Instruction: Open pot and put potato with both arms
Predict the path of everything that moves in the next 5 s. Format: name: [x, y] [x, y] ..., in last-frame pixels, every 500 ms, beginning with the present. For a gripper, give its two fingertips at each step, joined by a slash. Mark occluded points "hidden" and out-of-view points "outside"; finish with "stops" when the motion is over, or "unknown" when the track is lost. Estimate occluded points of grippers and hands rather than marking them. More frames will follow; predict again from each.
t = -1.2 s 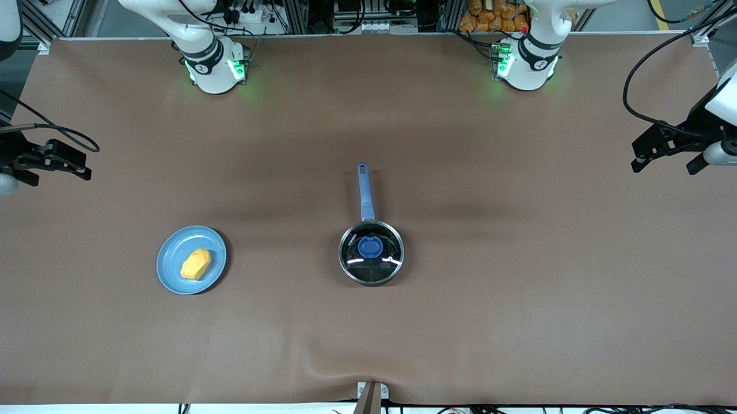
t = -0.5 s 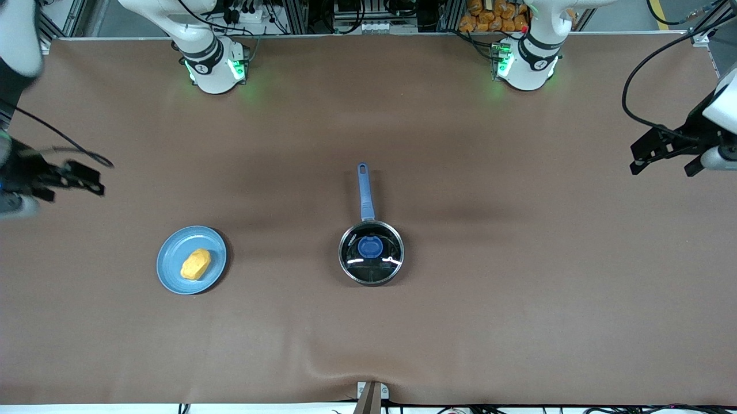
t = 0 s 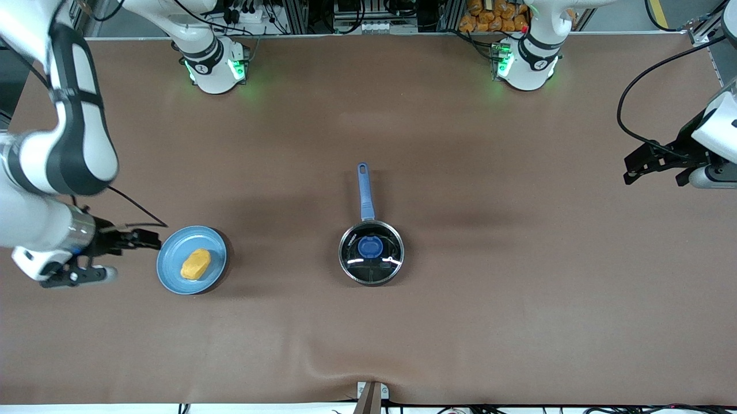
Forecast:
yellow potato: [196, 265] [196, 265] [196, 265] [196, 265] [197, 265] [201, 266] [211, 266] [231, 263] [252, 260] [271, 256] [298, 254]
glass lid with blue knob: [371, 253] [371, 253] [371, 253] [371, 253] [371, 253] [371, 253] [371, 253] [373, 253] [375, 253] [390, 258] [423, 259]
robot's left gripper: [628, 181]/[676, 182] [619, 183]/[667, 184] [547, 199]/[592, 199] [470, 225]/[511, 220] [404, 238]/[441, 232] [369, 243]/[403, 237] [358, 243]/[392, 239] [356, 249]/[388, 245] [356, 250]/[380, 247] [363, 252]/[384, 248] [422, 257]/[444, 252]
robot's right gripper: [122, 251]/[158, 246] [159, 261]/[188, 263] [177, 260]/[204, 265] [184, 258]/[210, 262] [193, 258]/[211, 261] [193, 257]/[210, 259] [216, 253]/[235, 251] [243, 252]/[263, 247] [249, 250]/[270, 245] [255, 249]/[276, 244] [302, 243]/[324, 238]

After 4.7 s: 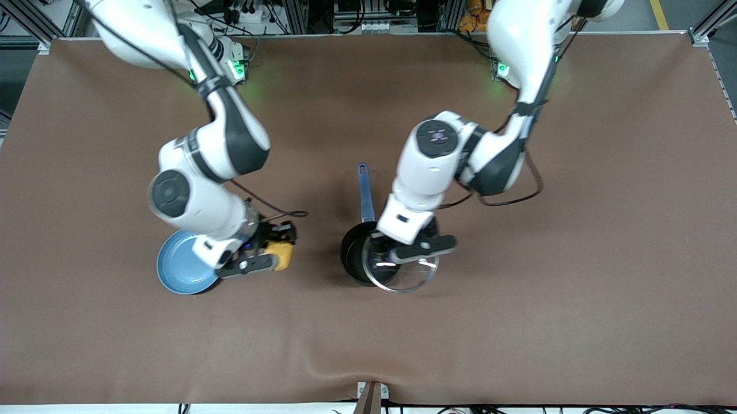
yellow potato: [279, 254] [312, 254] [345, 253] [377, 253] [377, 257] stops
glass lid with blue knob: [401, 261] [439, 258] [477, 255] [515, 252] [511, 255] stops
robot's left gripper: [383, 257]/[405, 252] [459, 252]/[482, 248] [502, 249]/[522, 248] [505, 250]/[525, 251] [507, 250]/[535, 251] [516, 251]/[549, 253] [576, 212]/[616, 213] [628, 161]/[678, 163] [642, 155]/[694, 157] [645, 141]/[696, 143] [640, 144]/[689, 145]
robot's right gripper: [271, 245]/[292, 241] [327, 250]/[348, 243] [362, 249]/[380, 241] [370, 249]/[387, 242] [368, 254]/[385, 247] [362, 258]/[390, 247] [353, 266]/[384, 254] [280, 262]/[319, 255] [202, 240]/[245, 240] [122, 214]/[166, 215] [74, 207]/[118, 207]

